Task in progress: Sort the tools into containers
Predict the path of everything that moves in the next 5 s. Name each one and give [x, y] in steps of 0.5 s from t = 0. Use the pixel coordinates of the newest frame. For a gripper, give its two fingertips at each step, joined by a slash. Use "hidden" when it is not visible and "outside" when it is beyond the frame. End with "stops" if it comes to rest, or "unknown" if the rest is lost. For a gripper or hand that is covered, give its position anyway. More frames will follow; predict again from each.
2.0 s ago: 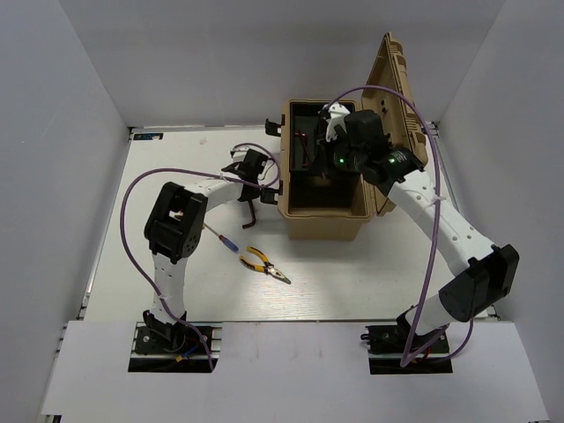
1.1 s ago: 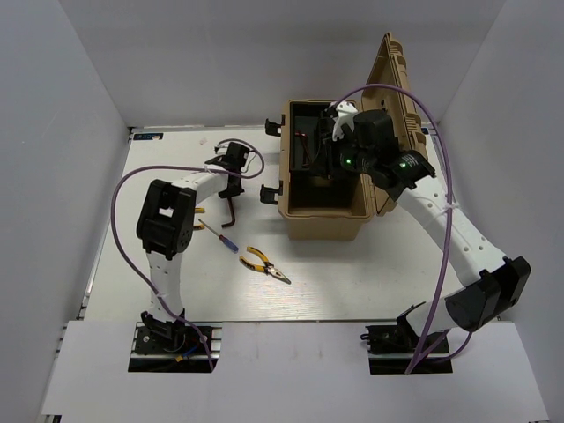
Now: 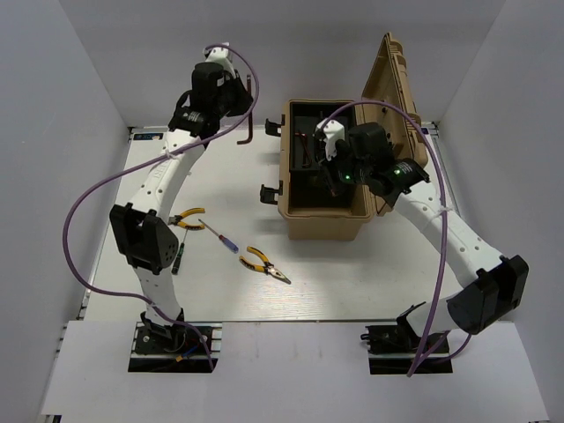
dark L-shaped hex key: [248, 111] [288, 117] [306, 121] [309, 132] [308, 138] [311, 144] stops
yellow and black long-nose pliers: [265, 265] [265, 265] [265, 265] [265, 265] [265, 265] [265, 265] [265, 265] [265, 265] [266, 266] [263, 260] [256, 224]
robot's left gripper: [250, 100]/[252, 99] [292, 106]/[294, 106] [309, 111]/[310, 110] [311, 121]/[313, 121] [301, 125]/[316, 121] [257, 143]/[261, 142] [164, 228]/[190, 219] [135, 241]/[159, 232] stops
robot's right gripper: [316, 182]/[316, 182] [326, 184]/[326, 184] [332, 188]/[332, 188] [336, 189]/[336, 189] [336, 190]/[337, 188] [315, 216]/[315, 216] [254, 254]/[257, 247] [254, 253]/[259, 245] [256, 256]/[259, 251] [260, 258]/[261, 257] [232, 218]/[233, 216]

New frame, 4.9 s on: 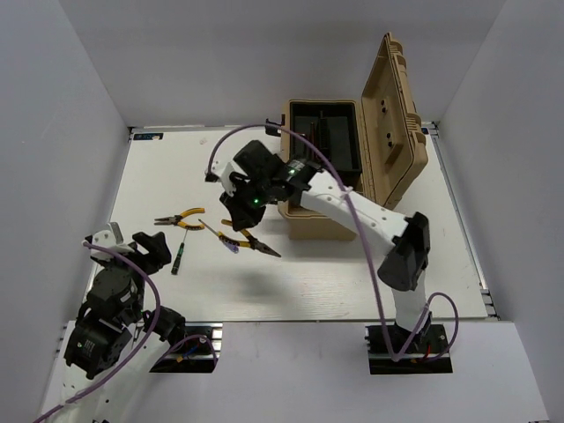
yellow and black long-nose pliers: [248, 240] [283, 167] [313, 193] [308, 197] stops
yellow and black long-nose pliers: [181, 219] [181, 219] [181, 219] [181, 219] [181, 219] [181, 219] [181, 219] [181, 219] [179, 217] [177, 213] [183, 196]
robot's left gripper: [135, 240]/[161, 231] [166, 231]/[191, 223] [198, 239]/[220, 227] [198, 243]/[220, 228] [193, 212]/[200, 205] [190, 213]/[197, 203] [189, 213]/[194, 202] [190, 215]/[194, 205] [187, 216]/[189, 208] [185, 213]/[187, 210] [186, 198]/[188, 195]
robot's right gripper: [234, 228]/[235, 226] [273, 150]/[275, 148] [313, 172]/[315, 171] [307, 175]/[315, 169] [307, 176]/[316, 169] [311, 186]/[319, 179] [313, 189]/[322, 182] [316, 189]/[325, 183] [318, 189]/[326, 183] [318, 189]/[327, 183] [313, 196]/[329, 183]

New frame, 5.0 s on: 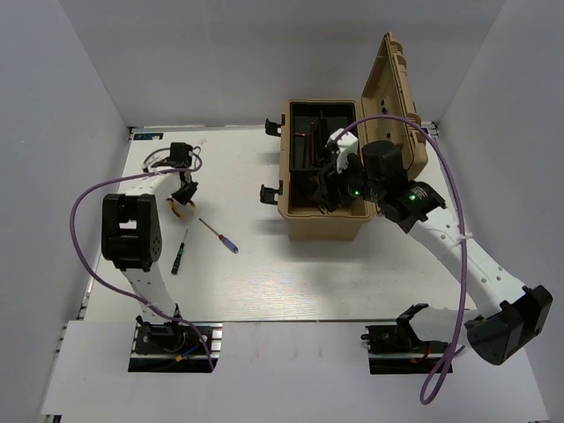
yellow and black long-nose pliers: [179, 201] [227, 140] [297, 141] [321, 181] [320, 208] hidden hidden hidden [320, 211] stops
blue-handled screwdriver: [219, 236] [219, 236] [219, 236] [219, 236] [219, 236] [219, 236] [219, 236] [219, 236] [219, 236] [223, 235] [245, 141]
robot's left gripper: [186, 201]/[188, 198] [225, 147]/[228, 147] [286, 159]/[287, 161] [310, 193]/[311, 195] [307, 184]/[315, 197] [270, 167]/[270, 167] [163, 242]/[190, 227] [131, 260]/[154, 238] [131, 260]/[155, 238] [154, 253]/[180, 236] [174, 251]/[198, 239]
robot's right gripper: [313, 195]/[329, 183] [315, 194]/[329, 184] [349, 163]/[363, 157] [386, 140]/[386, 140] [364, 151]/[375, 147] [327, 189]/[327, 189] [236, 224]/[244, 212] [228, 243]/[237, 233] [224, 248]/[230, 240] [232, 242]/[235, 239] [253, 153]/[256, 150]

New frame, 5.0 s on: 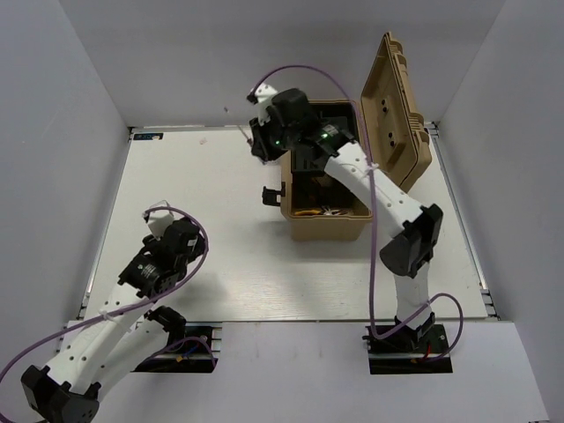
blue-handled screwdriver: [246, 136] hidden hidden hidden hidden hidden [343, 144] stops
small green and black screwdriver: hidden hidden hidden [180, 252] [180, 252] [180, 252] [184, 252] [192, 252] [206, 207] [263, 126] [318, 122]
robot's left gripper: [174, 251]/[198, 239] [180, 256]/[206, 246] [179, 256]/[206, 244] [178, 250]/[206, 238] [166, 241]/[195, 234] [169, 251]/[194, 246] [179, 251]/[195, 247] [191, 249]/[193, 248] [204, 213]/[207, 213] [263, 121]/[265, 121] [325, 114]/[326, 113]
robot's right gripper: [253, 152]/[256, 150] [316, 134]/[321, 132] [336, 132]/[340, 130] [337, 144]/[346, 140] [327, 154]/[338, 150] [319, 169]/[319, 169] [324, 167]/[324, 167] [328, 166]/[328, 166] [320, 180]/[320, 180] [340, 171]/[340, 171] [356, 170]/[356, 170]

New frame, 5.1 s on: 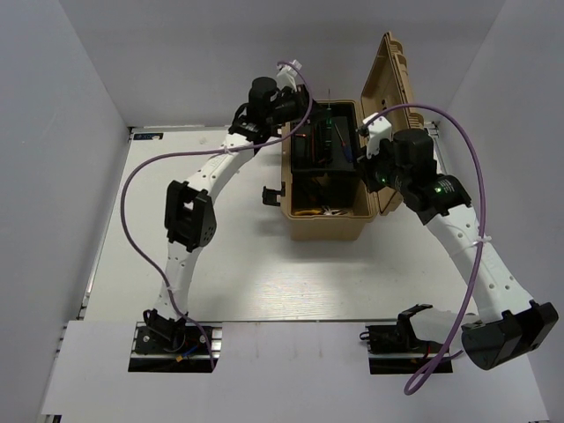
small green and black screwdriver: [329, 121] [336, 133] [340, 152] [340, 152] [340, 152] [340, 151] [338, 151] hidden hidden hidden hidden
tan toolbox with hinged lid: [350, 152] [350, 152] [350, 152] [350, 152] [350, 152] [349, 152] [344, 152] [329, 156] [328, 160] [326, 165] [326, 166]
robot's left gripper: [330, 115]/[331, 115] [337, 128]/[338, 128] [333, 132]/[339, 130] [268, 131]/[291, 135] [197, 197]/[228, 196] [188, 204]/[220, 204] [186, 203]/[218, 202] [186, 203]/[218, 201] [188, 202]/[220, 202] [201, 202]/[231, 206] [204, 202]/[234, 207]
robot's right gripper: [358, 171]/[358, 171] [360, 176]/[360, 176] [356, 181]/[356, 180] [336, 193]/[336, 193] [382, 84]/[382, 84] [433, 100]/[433, 100] [408, 108]/[408, 108] [363, 128]/[363, 128] [372, 151]/[375, 150] [371, 205]/[398, 199] [375, 229]/[402, 225]

